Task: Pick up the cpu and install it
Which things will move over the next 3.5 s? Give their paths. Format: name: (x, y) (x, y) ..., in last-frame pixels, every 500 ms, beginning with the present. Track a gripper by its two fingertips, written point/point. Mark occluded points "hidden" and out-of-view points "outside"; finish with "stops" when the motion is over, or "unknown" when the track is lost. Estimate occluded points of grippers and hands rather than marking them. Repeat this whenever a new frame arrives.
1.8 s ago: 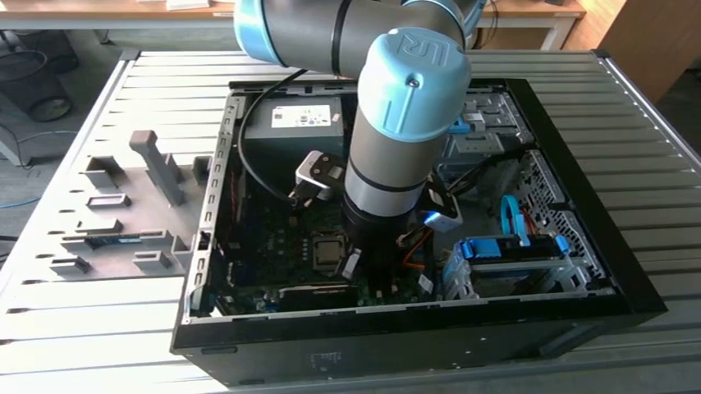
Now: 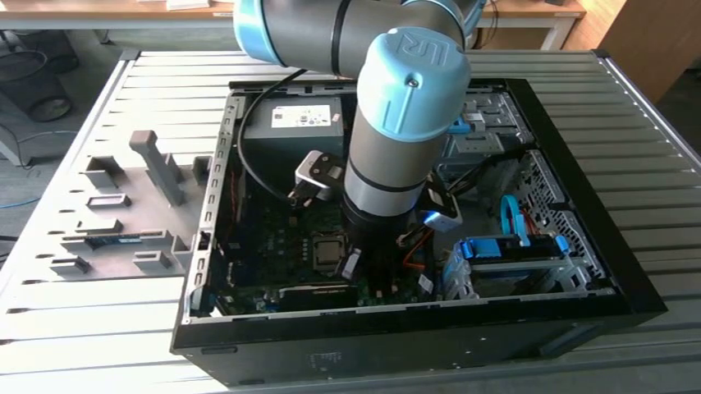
gripper: (360, 268)/(360, 269) (360, 267)/(360, 267) (360, 263)/(360, 264) (361, 260)/(361, 260) (359, 258)/(359, 258) (354, 254)/(354, 254) (351, 249)/(351, 249) (350, 246)/(350, 246)

